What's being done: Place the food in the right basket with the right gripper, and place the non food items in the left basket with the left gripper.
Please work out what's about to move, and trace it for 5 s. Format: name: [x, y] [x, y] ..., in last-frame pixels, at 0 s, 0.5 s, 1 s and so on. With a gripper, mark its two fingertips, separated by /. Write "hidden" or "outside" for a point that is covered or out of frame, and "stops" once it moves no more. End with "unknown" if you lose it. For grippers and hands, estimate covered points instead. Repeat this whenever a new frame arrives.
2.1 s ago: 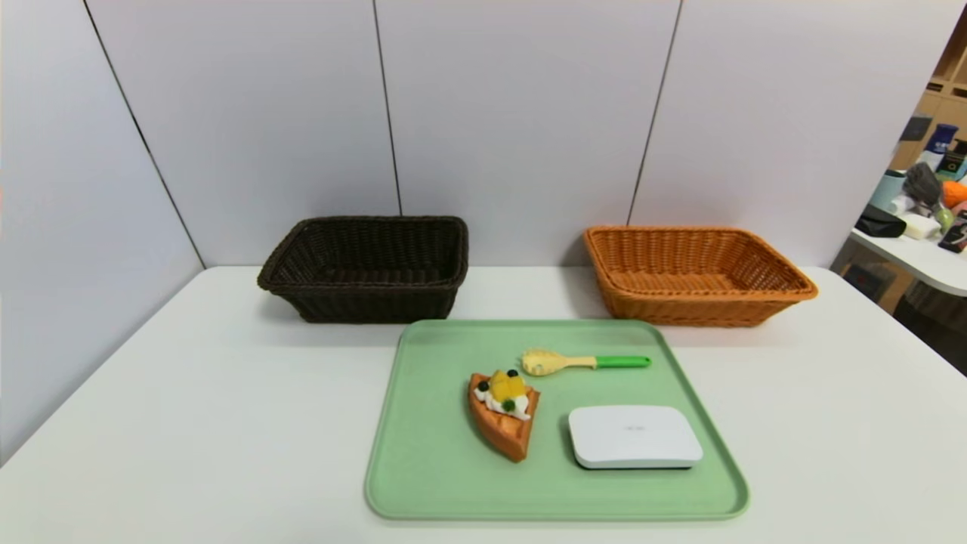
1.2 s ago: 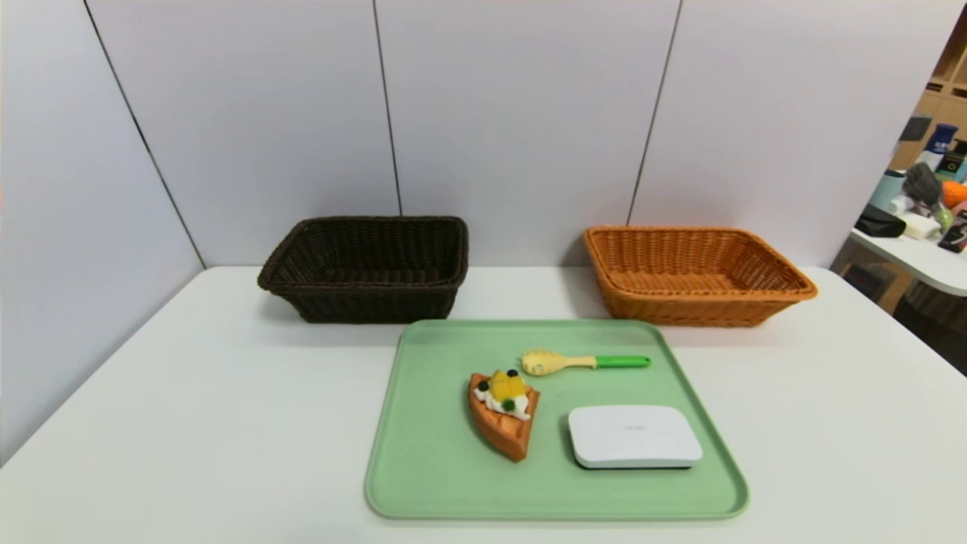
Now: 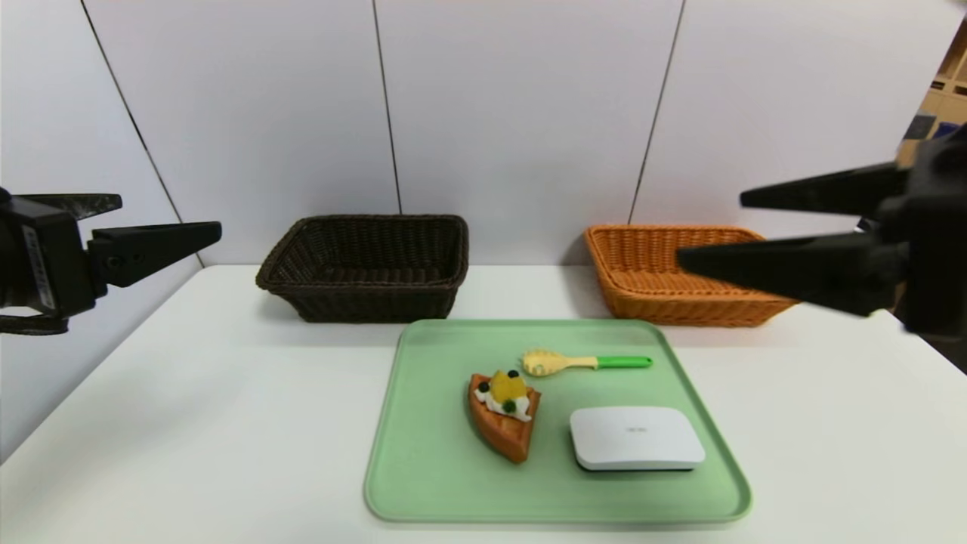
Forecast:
robot's left gripper: [108, 202]/[208, 223] [137, 217]/[236, 236] [133, 208]/[232, 226] [131, 211]/[230, 224] [137, 213]/[234, 222] [135, 214]/[233, 222] [145, 215]/[241, 225] [159, 227]/[251, 235] [161, 221]/[252, 229] stops
robot's right gripper: [694, 272]/[755, 212] [559, 420]/[619, 348] [512, 448]/[571, 379] [498, 457]/[556, 391] [486, 448]/[545, 386] [479, 428]/[542, 372] [483, 427]/[543, 374] [482, 433]/[539, 382] [477, 436]/[532, 385] [477, 437]/[531, 388] [495, 435]/[525, 405]

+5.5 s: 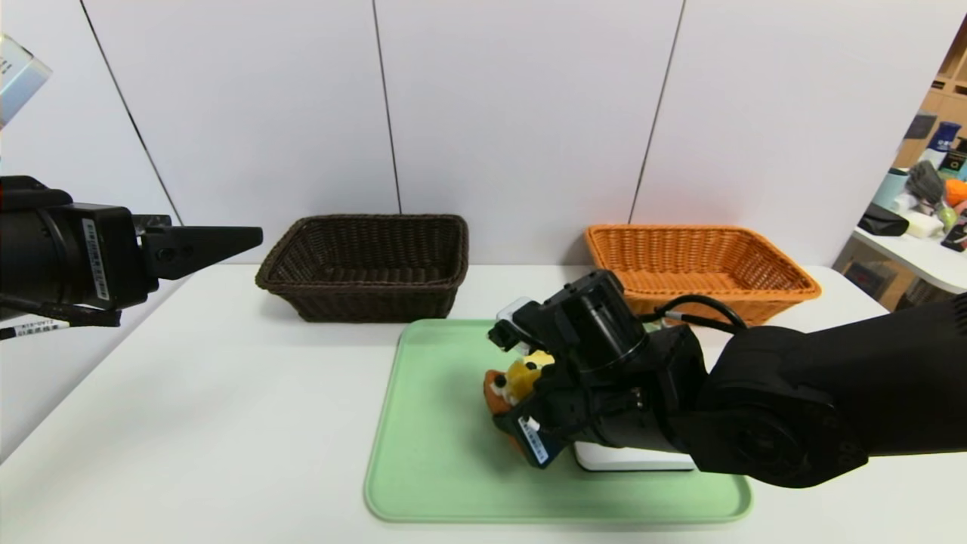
waffle slice with fruit topping: [520, 402] [540, 313] [577, 200] [663, 198] [681, 240] [676, 262] [672, 268] stops
robot's left gripper: [162, 221]/[252, 229] [163, 227]/[253, 236] [159, 232]/[250, 242] [165, 244]/[255, 255] [169, 249]/[259, 261] [170, 248]/[260, 260] [177, 248]/[266, 259] [179, 248]/[267, 259] [204, 248]/[289, 269] [372, 294]/[432, 349] [507, 328]/[559, 400]
robot's right gripper: [505, 427]/[533, 399] [494, 341]/[527, 321] [560, 195]/[595, 189] [648, 200]/[680, 203] [664, 240]/[695, 243] [658, 264]/[688, 266] [651, 267]/[690, 270] [648, 264]/[699, 268] [659, 223]/[724, 223] [705, 153]/[792, 153] [793, 120]/[898, 125]

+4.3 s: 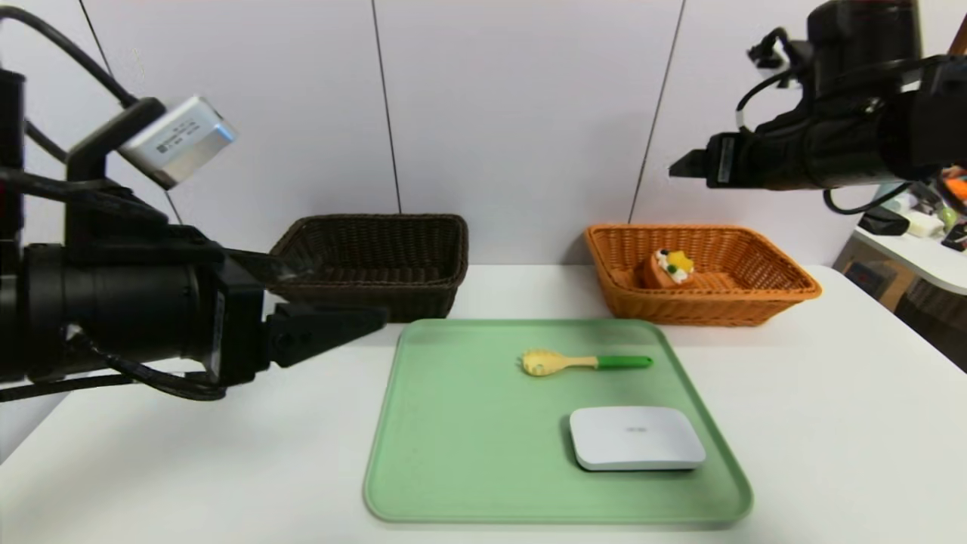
flat white plastic box: [636, 437] [636, 437] [636, 437] [636, 437] [636, 437] [636, 437] [636, 437] [635, 438] [633, 437] [641, 412] [577, 330]
robot's left gripper: [315, 269]/[381, 310] [464, 319]/[519, 388] [581, 362]/[633, 446] [614, 405]/[667, 497] [621, 392]/[674, 476] [618, 407]/[669, 489] [618, 410]/[670, 490] [629, 418]/[663, 470] [629, 420]/[661, 469] [628, 403]/[665, 452] [615, 323]/[660, 361]
robot's right gripper: [681, 178]/[759, 178] [767, 121]/[868, 125] [840, 134]/[948, 145] [877, 141]/outside [886, 140]/outside [898, 139]/outside stops

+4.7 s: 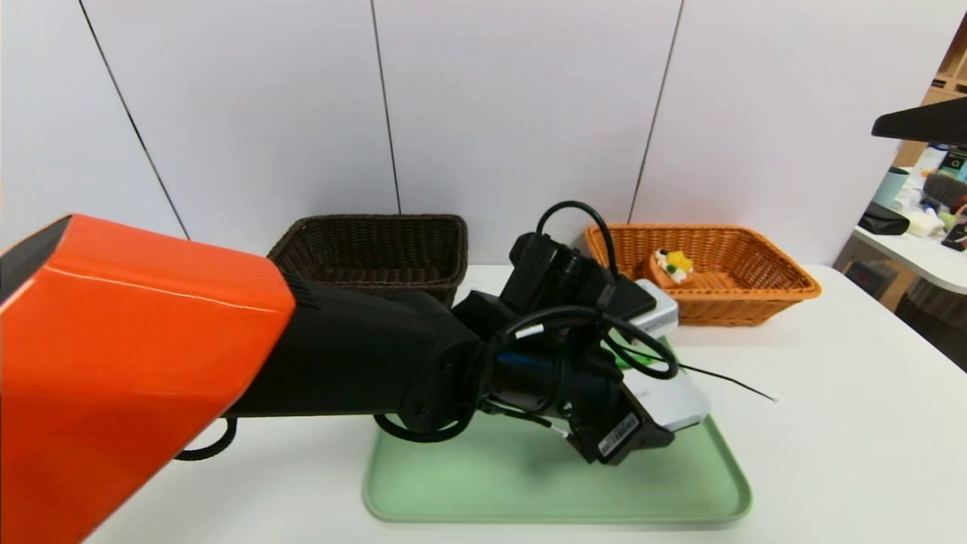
flat white plastic box: [644, 402] [544, 293] [444, 184] [398, 209] [352, 233] [328, 256] [345, 277] stops
robot's left gripper: [630, 385]/[669, 433] [589, 265]/[632, 294] [441, 179]/[478, 186] [344, 209]/[379, 211] [316, 239]/[350, 240] [315, 250]/[353, 251] [311, 229]/[362, 230] [393, 166]/[444, 179] [477, 220]/[522, 261] [561, 303]/[604, 369] [579, 336]/[620, 396]
robot's right gripper: [895, 137]/outside [895, 143]/outside [876, 163]/outside [858, 169]/[960, 184] [853, 170]/[955, 185] [849, 172]/[952, 187] [854, 172]/[956, 187] [868, 169]/outside [904, 167]/outside [917, 164]/outside [913, 170]/outside

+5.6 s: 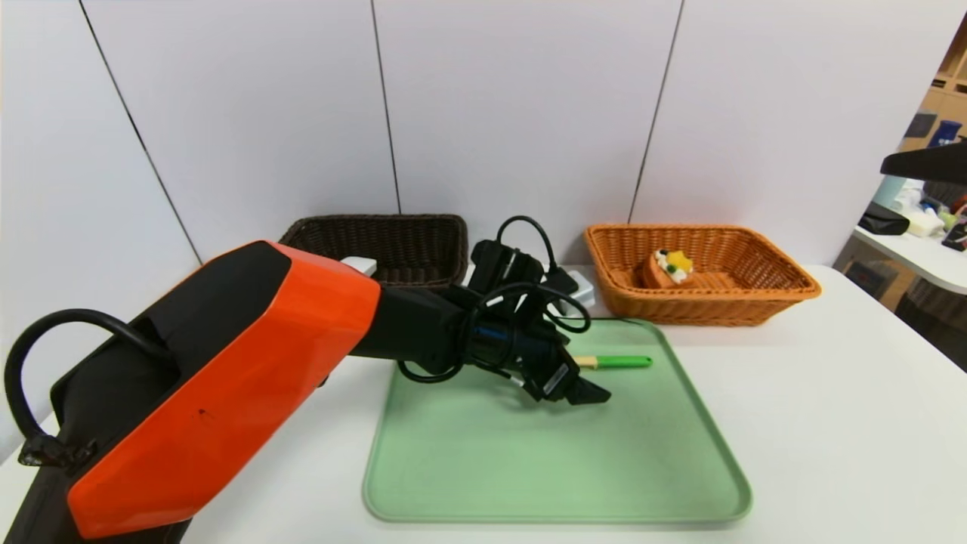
yellow pasta spoon with green handle: [582, 363] [582, 363] [582, 363] [573, 360] [532, 311] [484, 250] [435, 218] [389, 232] [406, 274] stops
robot's left gripper: [569, 342]/[609, 393] [569, 341]/[607, 388] [578, 353]/[590, 367] [583, 355]/[585, 357] [585, 325]/[587, 327] [527, 232]/[529, 233] [417, 205]/[419, 205] [396, 223]/[399, 223] [384, 227]/[416, 227] [370, 228]/[418, 228] [242, 213]/[320, 219]
robot's right gripper: [905, 177]/outside [903, 177]/outside [903, 177]/outside [906, 175]/outside [911, 173]/outside [920, 172]/outside [919, 172]/outside [934, 176]/outside [950, 173]/outside stops

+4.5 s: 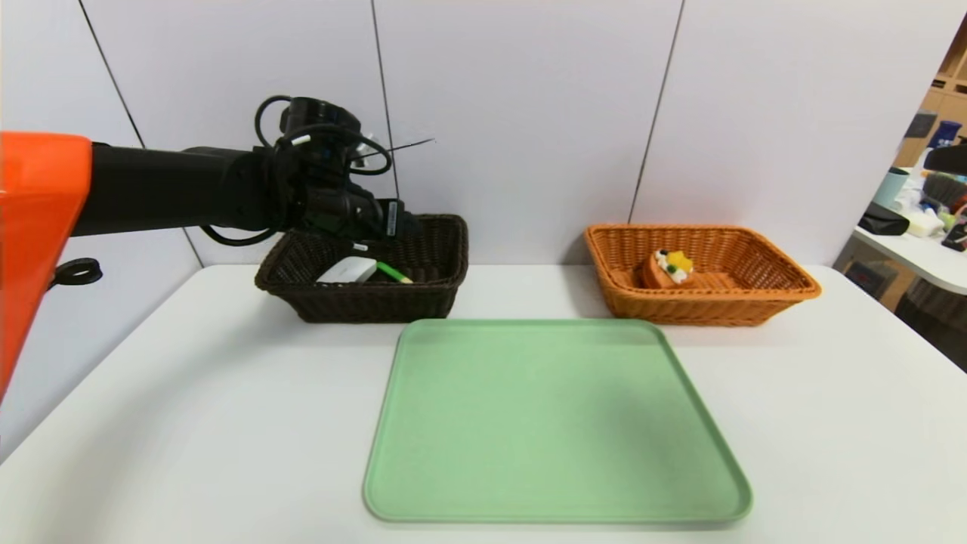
robot's left gripper: [366, 227]/[416, 228] [231, 211]/[312, 217] [85, 204]/[207, 192] outside outside outside outside outside outside outside outside
robot's right gripper: [951, 172]/outside [951, 177]/outside [963, 247]/outside outside outside outside outside outside outside outside outside

